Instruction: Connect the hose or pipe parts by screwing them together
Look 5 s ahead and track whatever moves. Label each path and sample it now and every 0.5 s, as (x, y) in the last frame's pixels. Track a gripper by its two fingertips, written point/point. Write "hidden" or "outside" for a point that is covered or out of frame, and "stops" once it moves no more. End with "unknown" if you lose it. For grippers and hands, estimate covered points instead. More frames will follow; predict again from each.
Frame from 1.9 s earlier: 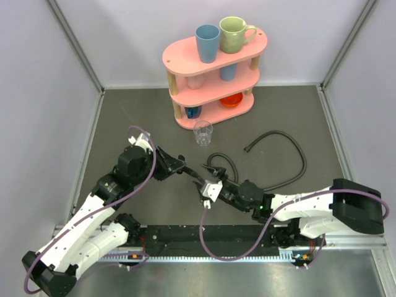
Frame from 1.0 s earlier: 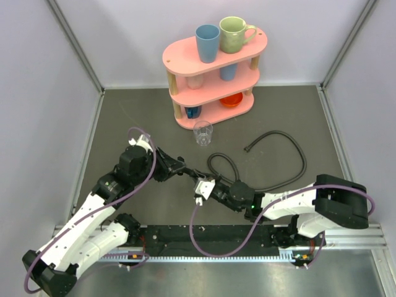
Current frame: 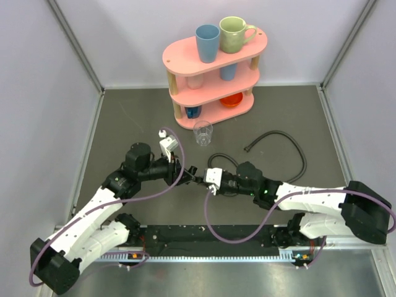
robot's left gripper: (193, 175)/(195, 178) (194, 176)/(195, 180) (191, 168)/(193, 168) (191, 170)/(193, 167) (191, 170)/(193, 167) (196, 170)/(199, 169) (195, 173)/(198, 174) (196, 178)/(198, 181) (196, 178)/(198, 182) (194, 173)/(198, 173) (194, 175)/(196, 172)
robot's right gripper: (198, 181)/(198, 179) (197, 185)/(197, 178) (205, 187)/(211, 168) (201, 181)/(206, 169) (202, 174)/(203, 173) (206, 175)/(206, 173) (204, 178)/(205, 176) (203, 183)/(203, 181) (203, 186)/(203, 180) (203, 189)/(209, 170) (199, 179)/(204, 167)

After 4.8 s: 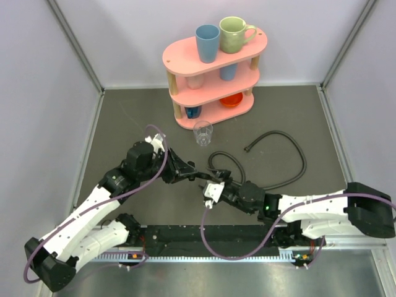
black sprayer head fitting: (192, 171) (193, 173) (193, 174) (195, 172) (197, 174) (197, 179) (196, 181) (194, 169) (188, 167) (186, 169) (187, 170)
robot's left gripper: (194, 173)/(196, 170) (195, 176)/(197, 172) (195, 176)/(197, 172) (196, 176)/(198, 174) (199, 174)/(202, 175) (199, 180)/(200, 184) (199, 183)/(199, 188) (199, 169)/(201, 171) (188, 167)/(190, 164) (188, 170)/(189, 166) (187, 172)/(189, 168)
robot's right gripper: (200, 184)/(206, 168) (196, 176)/(201, 168) (200, 176)/(205, 168) (203, 177)/(205, 173) (204, 180)/(205, 176) (203, 191)/(202, 186) (203, 195)/(202, 191) (209, 181)/(213, 166) (205, 178)/(211, 164) (201, 176)/(205, 165) (199, 172)/(199, 169)

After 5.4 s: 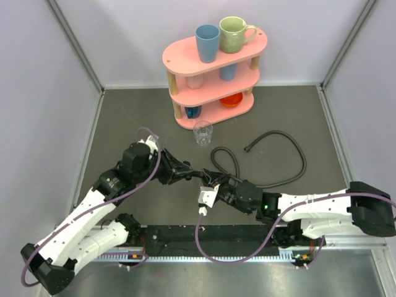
black sprayer head fitting: (188, 171) (191, 172) (194, 172) (199, 176) (199, 176) (194, 169) (192, 170) (192, 173) (194, 174) stops
robot's left gripper: (190, 173)/(192, 170) (192, 174)/(196, 173) (194, 172)/(197, 174) (200, 177)/(202, 182) (201, 176)/(203, 181) (195, 170)/(198, 169) (195, 172)/(197, 169) (194, 175)/(195, 172) (197, 176)/(199, 173) (199, 179)/(202, 180) (197, 177)/(199, 180)
robot's right gripper: (201, 174)/(202, 171) (203, 176)/(203, 173) (203, 177)/(204, 174) (206, 186)/(206, 183) (207, 184)/(207, 175) (208, 190)/(212, 172) (206, 179)/(211, 165) (203, 173)/(204, 170) (205, 176)/(206, 172) (208, 182)/(208, 178) (204, 183)/(203, 179)

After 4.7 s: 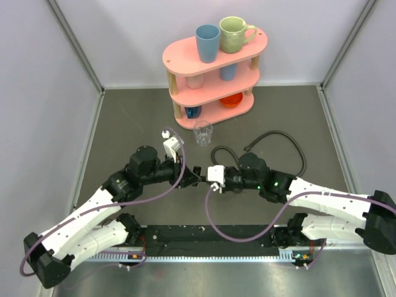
robot's left gripper: (198, 177)/(201, 179) (197, 178)/(199, 182) (199, 178)/(200, 183) (197, 170)/(200, 171) (198, 174)/(201, 171) (199, 177)/(201, 172) (197, 174)/(201, 172) (202, 176)/(204, 179) (203, 178)/(204, 183) (203, 176)/(204, 181) (204, 173)/(207, 173)
robot's right gripper: (206, 182)/(206, 177) (203, 187)/(203, 183) (204, 188)/(204, 185) (211, 181)/(216, 162) (206, 175)/(213, 159) (207, 167)/(209, 162) (206, 172)/(207, 167) (208, 182)/(208, 177) (207, 191)/(206, 187) (206, 188)/(205, 181) (208, 186)/(212, 166)

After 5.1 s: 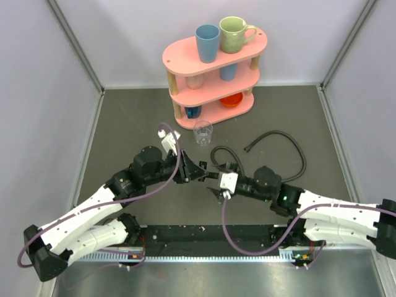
black sprayer head fitting: (203, 171) (199, 171) (199, 170) (200, 168) (201, 172) (202, 180) (202, 177) (193, 166) (191, 168) (191, 170) (194, 172)
robot's left gripper: (204, 173)/(207, 172) (201, 173)/(203, 170) (201, 173)/(203, 169) (202, 169)/(205, 169) (203, 173)/(205, 176) (206, 180)/(206, 186) (205, 177)/(206, 183) (194, 166)/(197, 166) (194, 168)/(195, 165) (193, 172)/(194, 168) (198, 169)/(200, 167)
robot's right gripper: (208, 186)/(212, 166) (208, 172)/(213, 161) (210, 167)/(212, 164) (209, 170)/(211, 166) (207, 178)/(208, 174) (209, 191)/(208, 186) (210, 189)/(209, 179) (214, 184)/(219, 164) (204, 180)/(212, 162) (205, 172)/(206, 169) (209, 170)/(210, 167)

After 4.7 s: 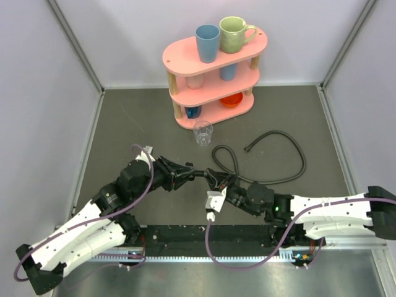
black sprayer head fitting: (191, 171) (198, 173) (200, 172) (195, 167) (193, 166) (197, 165) (190, 161) (175, 154) (174, 163) (174, 172) (174, 172)
robot's left gripper: (194, 173)/(195, 169) (203, 169)/(206, 168) (200, 173)/(203, 176) (195, 166)/(198, 167) (195, 168)/(197, 165) (197, 166)/(199, 165) (201, 167)/(204, 169) (176, 153)/(180, 153) (171, 167)/(175, 165) (159, 161)/(173, 155) (156, 140)/(171, 146)
robot's right gripper: (206, 172)/(206, 171) (213, 171)/(213, 169) (208, 180)/(208, 177) (208, 182)/(212, 163) (201, 175)/(206, 161) (204, 169)/(205, 165) (209, 177)/(209, 172) (225, 172)/(237, 149) (234, 168)/(252, 154) (245, 171)/(266, 162) (269, 157)/(291, 152)

